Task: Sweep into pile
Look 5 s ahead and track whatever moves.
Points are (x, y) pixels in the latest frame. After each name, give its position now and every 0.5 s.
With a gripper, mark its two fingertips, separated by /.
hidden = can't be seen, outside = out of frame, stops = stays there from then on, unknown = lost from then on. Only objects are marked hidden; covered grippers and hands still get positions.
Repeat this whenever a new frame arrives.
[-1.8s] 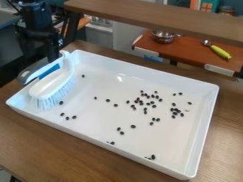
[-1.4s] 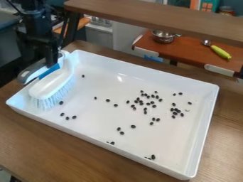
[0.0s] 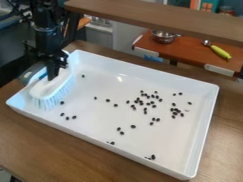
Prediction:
white scrub brush with grey handle: (50, 80) (59, 83) (86, 90) (116, 96) (137, 98) (138, 89) (140, 80) (115, 69) (73, 56) (64, 60) (65, 62)
black beans: (140, 112) (141, 112) (143, 113) (147, 113) (156, 115) (165, 118) (174, 121) (177, 121) stops
black robot gripper: (41, 76)/(52, 80) (50, 79)/(62, 82) (76, 85)/(91, 89) (106, 90)/(123, 94) (126, 91)/(145, 94) (126, 80)/(146, 83) (126, 70)/(147, 72) (102, 59)/(120, 61) (62, 48)/(75, 52) (55, 52)/(67, 56) (56, 55)/(68, 58)

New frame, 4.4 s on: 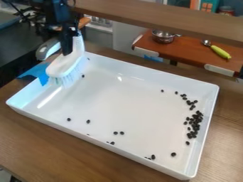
white scrub brush with grey handle: (64, 59) (65, 62) (65, 64) (67, 65) (71, 68) (82, 73) (113, 82) (150, 91) (174, 97) (178, 80) (133, 58)
black beans: (177, 121) (177, 121) (177, 121) (177, 121) (177, 121) (178, 122) (179, 122) (180, 122) (184, 121) (185, 120) (185, 119)
black robot gripper: (55, 51)/(67, 55) (56, 55)/(68, 58) (56, 57)/(69, 61) (57, 58)/(70, 61) (62, 61)/(74, 64) (72, 67)/(86, 70) (104, 75)/(120, 78) (141, 85)/(159, 88) (165, 90)/(185, 93) (164, 71)/(186, 71) (120, 47)/(137, 48)

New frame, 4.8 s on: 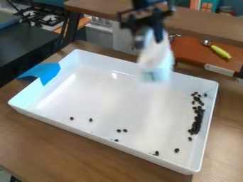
white scrub brush with grey handle: (155, 55) (99, 62) (74, 72) (62, 84) (65, 91) (70, 96) (90, 104) (114, 112) (135, 120) (157, 127) (155, 115)
black beans: (185, 119) (185, 119) (185, 119) (185, 119) (185, 119) (186, 119) (186, 120) (188, 121) (190, 122) (192, 124) (193, 125)
black robot gripper: (140, 43)/(159, 42) (89, 52)/(104, 56) (64, 64)/(78, 69) (52, 77)/(64, 82) (54, 85)/(68, 90) (59, 91)/(74, 96) (79, 99)/(96, 104) (103, 107)/(121, 113) (125, 113)/(145, 119) (147, 120)/(169, 125) (144, 107)/(166, 110)

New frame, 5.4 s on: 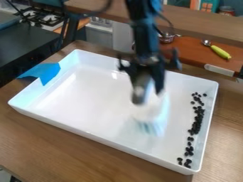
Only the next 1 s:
white scrub brush with grey handle: (150, 102) (106, 74) (77, 65)
black robot gripper: (137, 92)/(159, 94) (92, 64)/(110, 67) (65, 57)/(80, 60)

